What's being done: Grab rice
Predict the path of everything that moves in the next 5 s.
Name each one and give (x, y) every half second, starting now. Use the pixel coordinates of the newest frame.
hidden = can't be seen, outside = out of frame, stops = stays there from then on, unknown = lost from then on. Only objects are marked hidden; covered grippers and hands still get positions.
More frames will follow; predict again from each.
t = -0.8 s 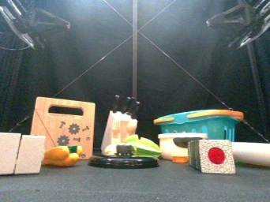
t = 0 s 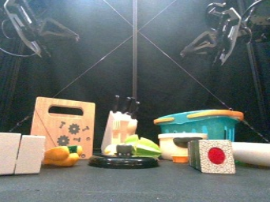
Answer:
robot's left gripper: (61, 31) (64, 32) (62, 34) (60, 34) (59, 36) (59, 36) (58, 38) stops
robot's right gripper: (193, 48) (187, 70) (182, 91) (184, 110) (184, 121) (183, 131) (184, 132) (183, 136) (184, 142) (181, 132) (181, 130)

